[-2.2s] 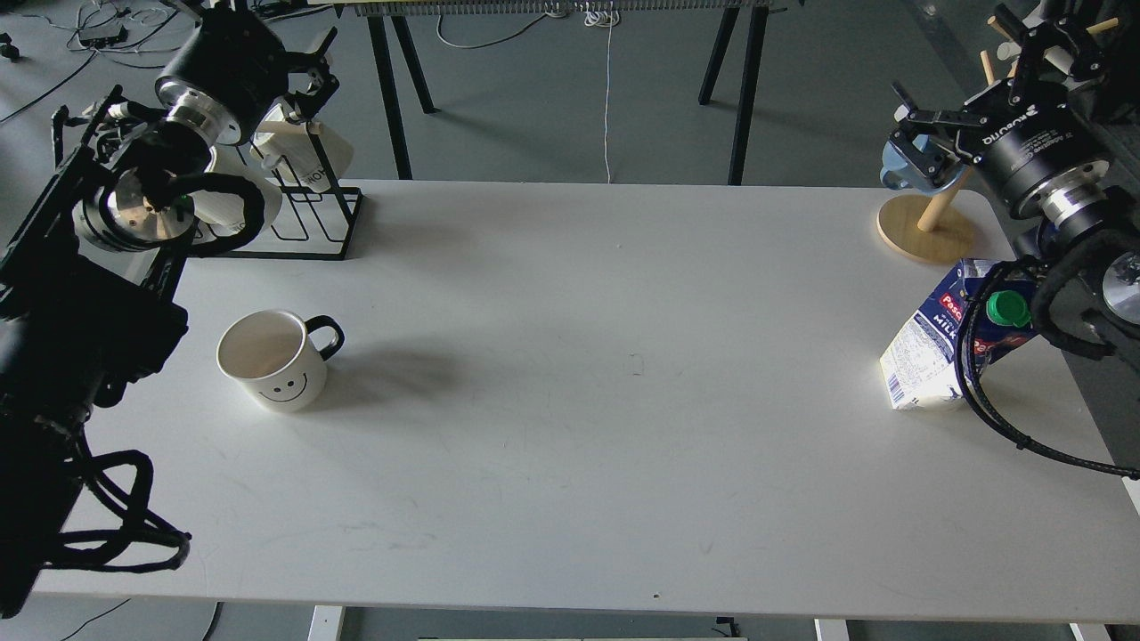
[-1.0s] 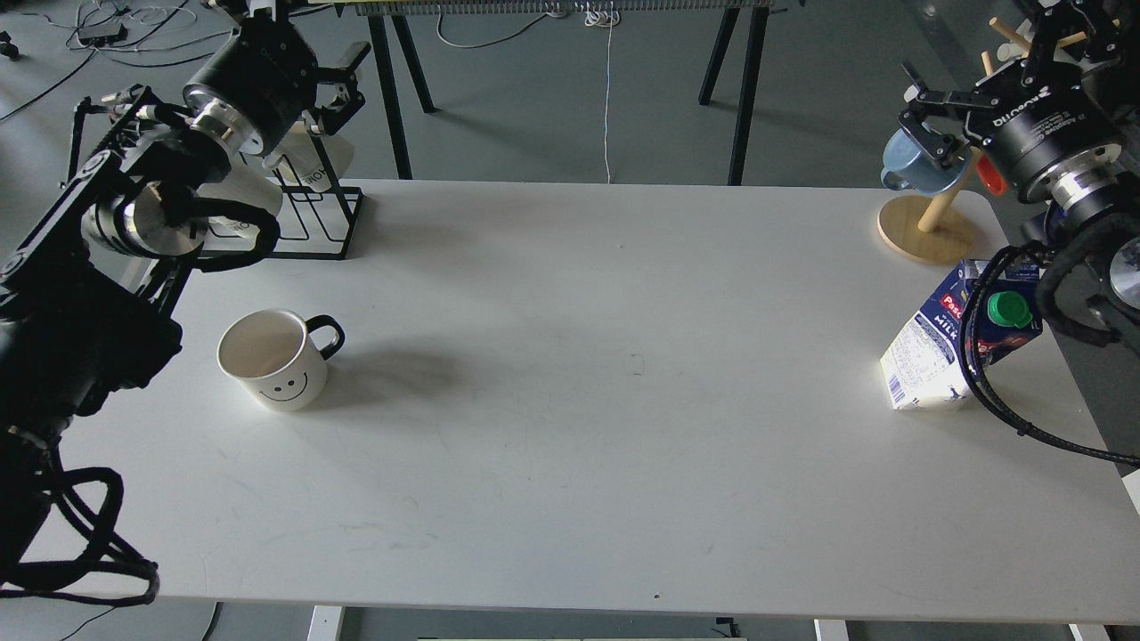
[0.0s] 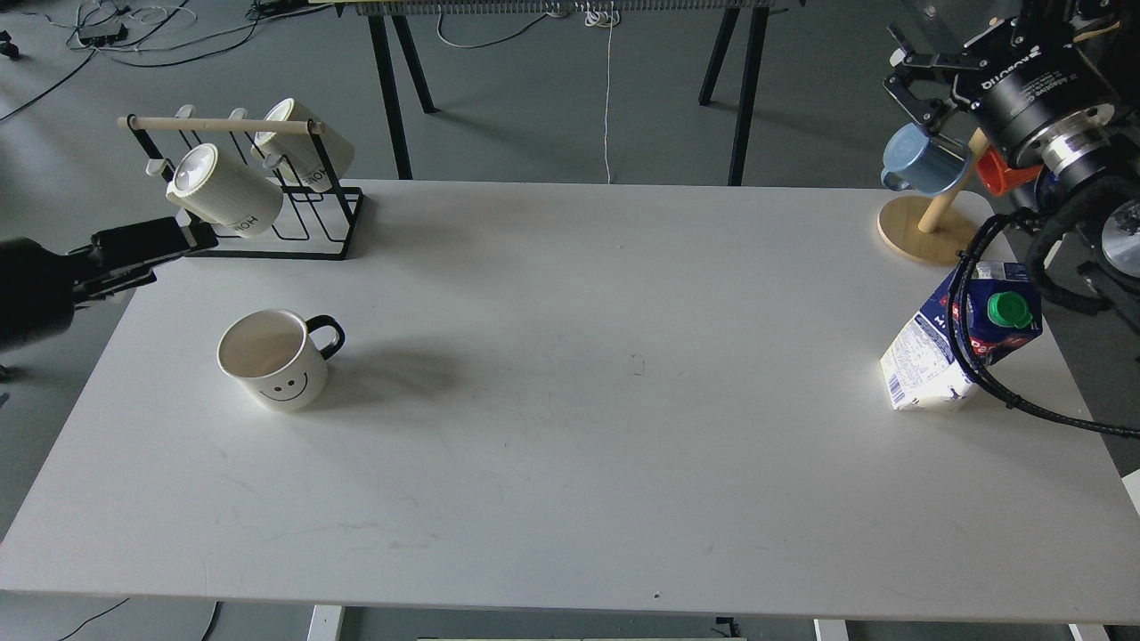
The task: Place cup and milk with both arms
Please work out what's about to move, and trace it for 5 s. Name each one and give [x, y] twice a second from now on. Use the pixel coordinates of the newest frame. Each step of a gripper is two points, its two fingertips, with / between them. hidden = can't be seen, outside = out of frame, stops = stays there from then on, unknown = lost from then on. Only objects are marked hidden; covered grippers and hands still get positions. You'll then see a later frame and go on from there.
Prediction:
white smiley mug with black handle: [278, 360] [278, 360] [278, 360] [278, 360] [273, 364] [268, 361] [321, 336] [433, 345] [485, 356] [538, 366] [548, 371]
robot's left gripper: [195, 237]/[144, 283] [235, 319]/[162, 321] [250, 341]/[178, 338] [255, 352]/[185, 351] [228, 369]/[191, 369] [218, 372]/[218, 372] [264, 307]/[264, 307] [426, 347]/[426, 347] [504, 346]/[504, 346] [524, 356]/[492, 339] [525, 257]/[455, 239]
robot's right gripper: outside/[890, 40] outside/[833, 3] outside/[815, 7] outside/[808, 18] outside/[800, 26] outside/[797, 30] outside/[802, 25] stops

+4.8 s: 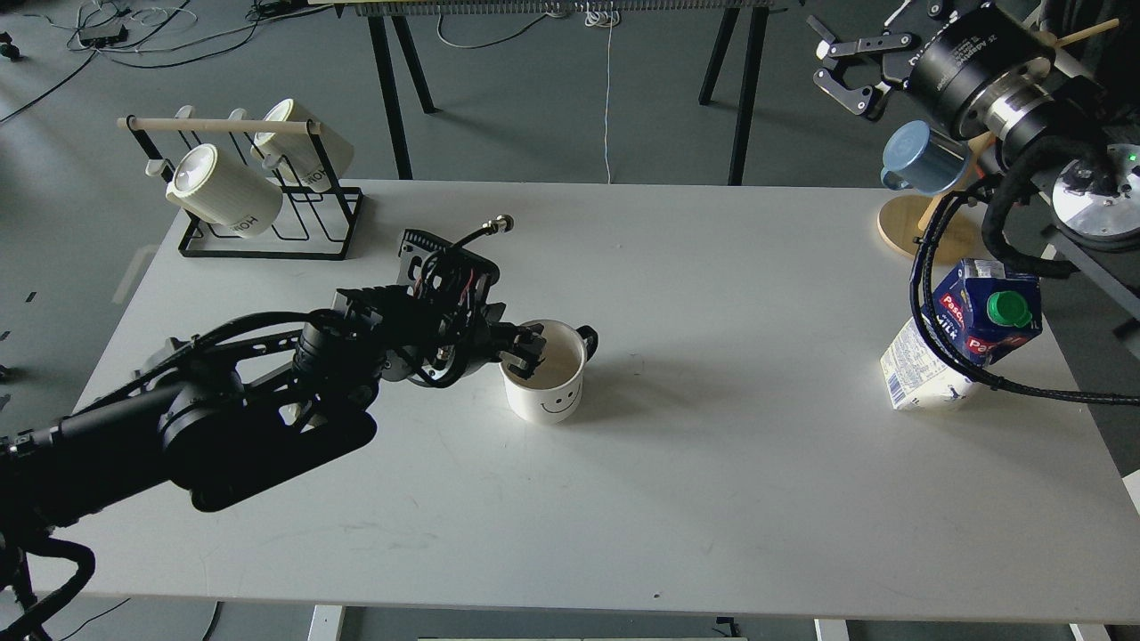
robot's left gripper: [535, 348]/[471, 317] [491, 134]/[426, 150] outside/[385, 82] outside/[379, 82] outside/[383, 85] outside/[386, 85] outside/[412, 83] outside/[421, 85] [398, 1]/[422, 87] [400, 6]/[422, 91] [404, 12]/[424, 96]
robot's right gripper: outside/[808, 27] outside outside outside outside [1093, 418]/[1011, 458] [997, 414]/[921, 450] [1000, 399]/[920, 430] [998, 379]/[915, 405] [981, 367]/[903, 387] [936, 342]/[935, 342]

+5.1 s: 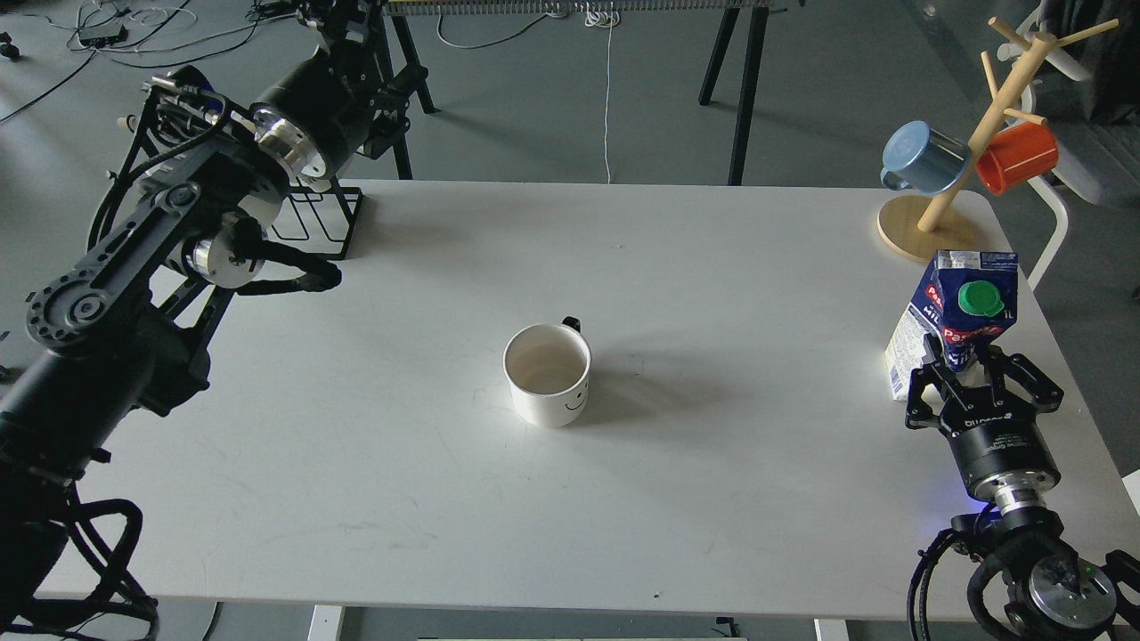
blue and white milk carton with green cap: [949, 324] [875, 300] [730, 304] [675, 334] [652, 353] [648, 351] [653, 344] [648, 351] stops
robot's left gripper: [405, 14]/[424, 98] [396, 33]/[412, 114] [381, 40]/[397, 120] [381, 40]/[397, 120] [381, 39]/[397, 119] [380, 40]/[396, 120] [380, 38]/[395, 118] [377, 37]/[392, 117] [378, 37]/[394, 117] [379, 20]/[398, 102] outside/[362, 66]
robot's right gripper: [941, 341]/[941, 341] [887, 319]/[885, 319] [717, 316]/[715, 317] [664, 348]/[662, 349] [649, 375]/[644, 377] [649, 364]/[637, 371] [677, 349]/[607, 388] [667, 345]/[589, 384] [753, 299]/[660, 338] [1028, 134]/[906, 183] [1091, 7]/[975, 82]

